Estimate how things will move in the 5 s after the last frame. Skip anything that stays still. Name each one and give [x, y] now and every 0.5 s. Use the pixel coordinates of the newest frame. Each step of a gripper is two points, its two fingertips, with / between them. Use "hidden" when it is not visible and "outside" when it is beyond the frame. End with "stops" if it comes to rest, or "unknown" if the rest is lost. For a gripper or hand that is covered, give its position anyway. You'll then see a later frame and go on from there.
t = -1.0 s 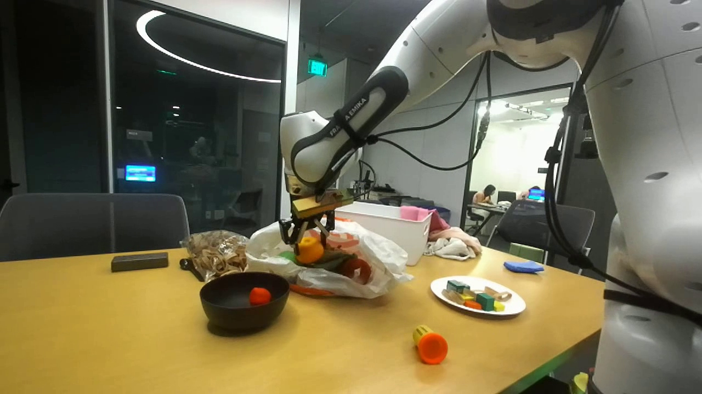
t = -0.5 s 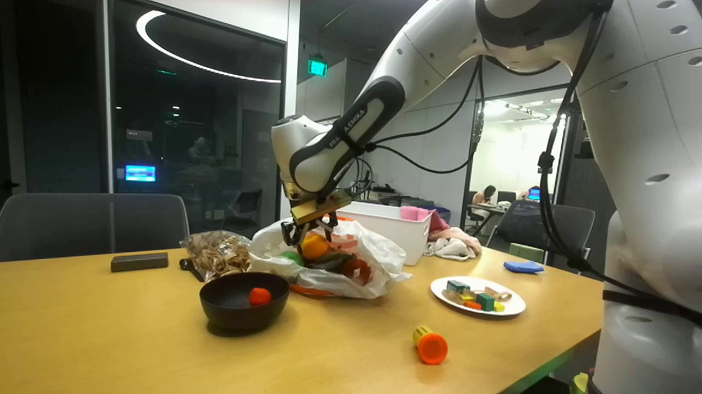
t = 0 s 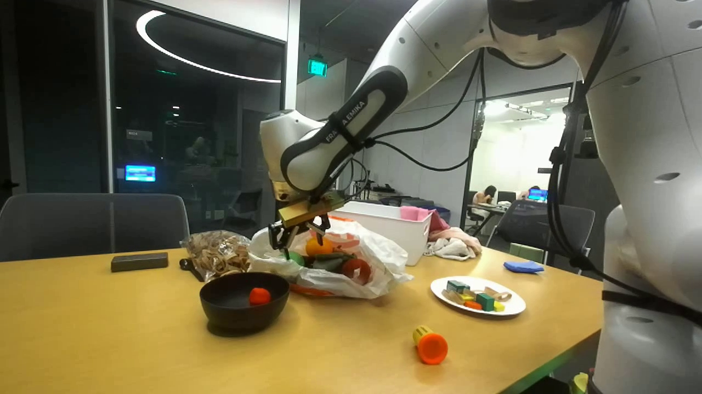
red toy strawberry: [259, 297] [259, 297] [259, 297] [259, 297] [254, 297] [246, 286] [256, 258] [276, 236] [290, 241] [317, 226] [330, 220]
gripper: [319, 243]/[288, 256] [285, 250]/[247, 263] [263, 264]/[221, 274] [269, 283]/[229, 293] [265, 300]/[237, 306] [257, 293]/[236, 298] [264, 262]/[242, 264] [287, 242]/[264, 243] [300, 248]/[277, 251] [331, 227]/[312, 231] [338, 224]/[321, 225]

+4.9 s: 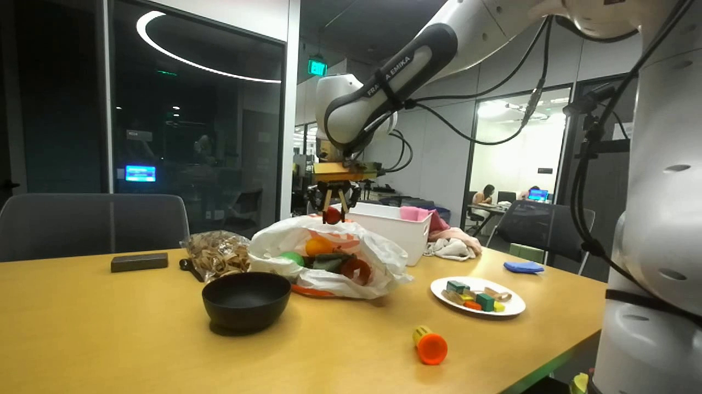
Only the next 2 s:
red toy strawberry: [331, 216] [320, 247] [328, 278] hidden hidden
gripper: [341, 220]/[325, 221] [327, 253]/[310, 254] [338, 254]/[313, 258] [325, 257]/[290, 260] [330, 235]/[289, 242]

